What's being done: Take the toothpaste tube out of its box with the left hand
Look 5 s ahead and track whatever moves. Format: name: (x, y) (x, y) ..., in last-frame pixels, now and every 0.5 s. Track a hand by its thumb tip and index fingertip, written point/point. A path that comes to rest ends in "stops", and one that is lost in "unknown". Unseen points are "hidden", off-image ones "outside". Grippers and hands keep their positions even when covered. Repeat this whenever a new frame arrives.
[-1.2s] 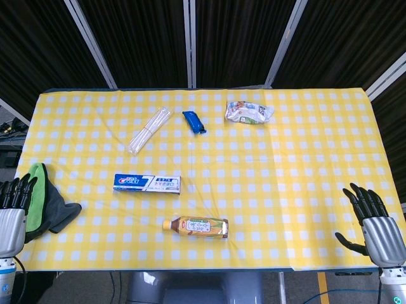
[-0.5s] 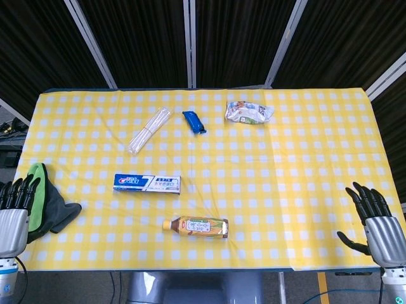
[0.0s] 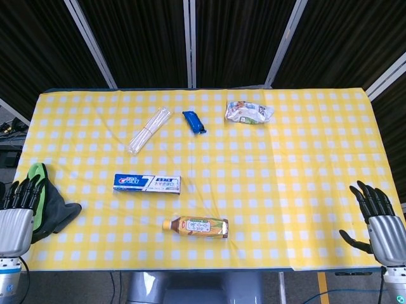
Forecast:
blue and white toothpaste box: (147, 184) (147, 184) (147, 184) (147, 184) (147, 183) (148, 178) (142, 163) (137, 147) (134, 132) (133, 137) (140, 185)
left robot hand: (30, 217)/(46, 179) (72, 206)/(87, 168) (108, 200)/(121, 165) (122, 198)/(135, 166) (132, 196)/(141, 168) (134, 188)/(141, 165) (129, 171)/(139, 151) (126, 152)/(138, 133) (124, 137)/(137, 115) (121, 141)/(131, 120) (121, 183)/(137, 149)
right robot hand: (340, 231)/(350, 186) (342, 229)/(354, 184) (345, 227)/(358, 182) (347, 226)/(360, 181) (347, 226)/(361, 180) (345, 227)/(357, 181) stops

